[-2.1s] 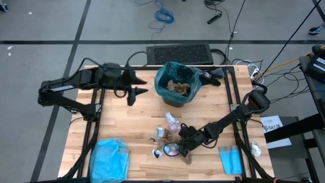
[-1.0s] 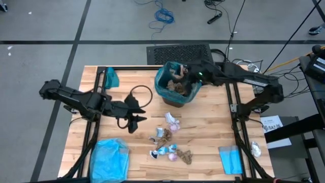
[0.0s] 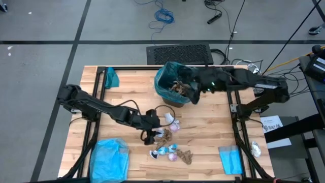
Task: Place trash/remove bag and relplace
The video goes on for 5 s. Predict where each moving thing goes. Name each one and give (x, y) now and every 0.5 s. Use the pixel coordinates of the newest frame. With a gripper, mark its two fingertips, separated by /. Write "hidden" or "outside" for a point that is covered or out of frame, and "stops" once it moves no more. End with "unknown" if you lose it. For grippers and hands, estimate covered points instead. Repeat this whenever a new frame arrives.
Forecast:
crumpled brown paper: (167, 135) (167, 135) (171, 119) (175, 103) (176, 84) (179, 87) (179, 87) (179, 87) (179, 87) (179, 86) (178, 84)
crumpled white paper: (169, 117) (169, 117) (169, 117) (169, 117) (169, 117) (169, 117) (163, 113) (160, 111) stops
white paper scrap: (174, 121) (174, 121) (174, 121) (174, 120) (174, 120) (174, 120) (175, 115) hidden (180, 114) stops
crumpled pink wrapper: (174, 127) (174, 128) (174, 127) (175, 126) (175, 126) (175, 126) (170, 121) (167, 118) stops
robot's left gripper: (161, 128)/(161, 134) (166, 127)/(166, 133) (167, 131)/(167, 132) (170, 103)/(170, 103) (171, 83)/(171, 84) (164, 79)/(164, 86) (151, 86)/(151, 94) (147, 90)/(148, 97) (149, 86)/(150, 93) (158, 81)/(159, 87) (161, 83)/(162, 89)
robot's right gripper: (184, 90)/(189, 82) (189, 107)/(194, 100) (193, 115)/(198, 109) (190, 123)/(195, 117) (181, 126)/(186, 120) (176, 125)/(181, 117) (171, 128)/(176, 123) (169, 130)/(169, 130) (182, 106)/(182, 106) (180, 102)/(180, 102) (180, 95)/(180, 95)

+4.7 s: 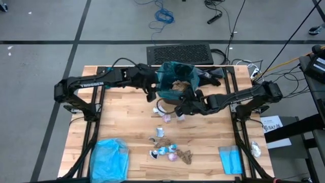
crumpled white paper: (159, 110) (159, 110) (159, 110) (159, 110) (159, 110) (159, 110) (159, 110) (160, 111) (161, 114) (165, 115) (167, 92)
white paper scrap: (180, 116) (180, 116) (180, 117) (179, 116) (179, 114) (181, 89) (171, 84) (167, 85) stops
robot's left gripper: (160, 84)/(161, 90) (160, 81)/(162, 88) (151, 84)/(152, 91) (147, 88)/(148, 96) (145, 92)/(145, 99) (144, 103)/(144, 109) (155, 109)/(155, 116) (159, 111)/(158, 117) (160, 113)/(160, 116) (162, 122)/(162, 122) (167, 92)/(167, 92)
robot's right gripper: (180, 98)/(180, 98) (179, 101)/(179, 101) (177, 117)/(181, 111) (177, 121)/(181, 116) (176, 125)/(176, 125) (182, 90)/(182, 90) (172, 77)/(173, 75) (174, 80)/(177, 74) (178, 87)/(180, 82) (183, 102)/(184, 99) (178, 116)/(180, 112)

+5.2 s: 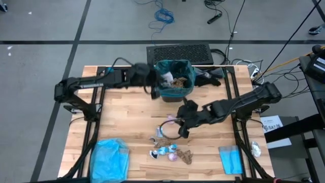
crumpled white paper: (167, 78) (168, 80) (169, 82) stops
crumpled pink wrapper: (171, 120) hidden hidden (167, 120) (180, 85) (172, 80) (169, 81) stops
pale blue paper piece: (159, 132) (159, 132) (159, 132) (159, 132) (159, 132) (159, 132) (160, 133) (161, 134) hidden hidden (167, 85)
grey and white wrapper: (153, 140) (153, 140) (153, 140) (153, 140) (153, 140) (153, 140) hidden (138, 163) stops
robot's left gripper: (166, 81)/(166, 81) (166, 77)/(165, 84) (148, 84)/(147, 93) (144, 94)/(143, 102) (148, 105)/(148, 113) (156, 121)/(155, 129) (160, 129)/(159, 136) (158, 131)/(158, 136) (162, 128)/(162, 128) (167, 88)/(167, 88) (168, 84)/(168, 89)
robot's right gripper: (175, 121)/(176, 118) (167, 124)/(170, 118) (168, 123)/(171, 117) (166, 127)/(167, 127) (180, 84)/(180, 84) (172, 79)/(175, 75) (176, 79)/(179, 73) (186, 102)/(189, 96) (189, 122)/(191, 118) (180, 130)/(182, 125) (174, 140)/(175, 134)

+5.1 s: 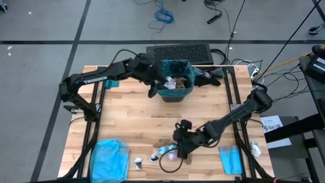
twisted brown paper: (162, 143) (162, 143) (162, 143) (161, 143) (158, 145) (156, 146) stops
blue and white wad: (173, 148) hidden hidden hidden hidden hidden (200, 131) (206, 137) (208, 139) (206, 140) (202, 134)
robot's left gripper: (167, 82)/(167, 88) (153, 91)/(152, 99) (150, 104)/(149, 112) (148, 105)/(147, 113) (149, 118)/(149, 126) stops
robot's right gripper: (172, 143)/(174, 137) (173, 155)/(173, 147) (168, 151)/(169, 146) (167, 139)/(167, 139) (166, 135)/(166, 133) (185, 129)/(188, 125) (189, 127)/(194, 123) (193, 128)/(193, 127) (211, 139)/(215, 134) (207, 140)/(212, 136) (198, 133)/(199, 133)

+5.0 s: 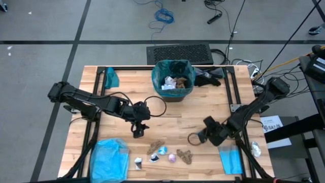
twisted brown paper: (155, 147) (155, 147) (155, 147) (155, 147) (155, 147) (155, 145) (158, 135) (163, 119) (168, 97) (171, 84) (171, 84)
blue and white wad: (202, 134) (191, 81) (180, 80) (168, 78) stops
blue and white wad: (162, 150) (162, 150) (162, 150) (162, 150) (162, 150) (162, 150) (162, 150) (162, 150) (162, 150) (162, 147) (162, 141)
robot's left gripper: (149, 119)/(149, 127) (154, 116)/(154, 124) (153, 118)/(154, 125) (155, 133)/(154, 140) (156, 141)/(156, 148) (155, 140)/(155, 147) (155, 142)/(155, 142) (163, 96)/(163, 96) (167, 78)/(167, 80) (152, 79)/(151, 86) (137, 94)/(137, 101)
robot's right gripper: (198, 133)/(199, 133) (190, 79)/(190, 79) (174, 74)/(178, 70) (178, 73)/(182, 68) (195, 84)/(199, 79) (198, 90)/(203, 86) (199, 95)/(204, 90) (193, 112)/(197, 106) (178, 136)/(180, 128) (168, 154)/(168, 145) (162, 153)/(163, 145)

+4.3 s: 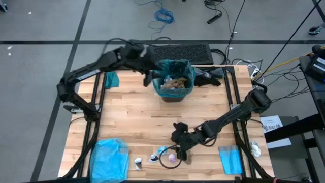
crumpled brown paper: (185, 157) (185, 157) (185, 157) (185, 157) (185, 157) (185, 157) (185, 157) (185, 157) (179, 141) (175, 97) (174, 81)
blue and white wad: (162, 150) (162, 144) (163, 138) (166, 122) (176, 76) (175, 77) (176, 78) (176, 78) (176, 78) hidden hidden
robot's left gripper: (162, 70)/(162, 77) (141, 90)/(140, 97) (134, 99)/(134, 106) (136, 101)/(137, 109) (147, 123)/(147, 130) (154, 144)/(152, 151) (158, 148)/(159, 154) (160, 149)/(161, 156) (159, 150)/(160, 156) (154, 151)/(155, 158) (152, 152)/(153, 159)
robot's right gripper: (170, 148)/(171, 139) (166, 154)/(166, 146) (161, 151)/(162, 147) (162, 124)/(162, 123) (173, 76)/(174, 75) (175, 91)/(177, 85) (191, 136)/(192, 128) (188, 159)/(188, 152) (181, 152)/(181, 152) (179, 84)/(179, 84) (171, 79)/(172, 75)

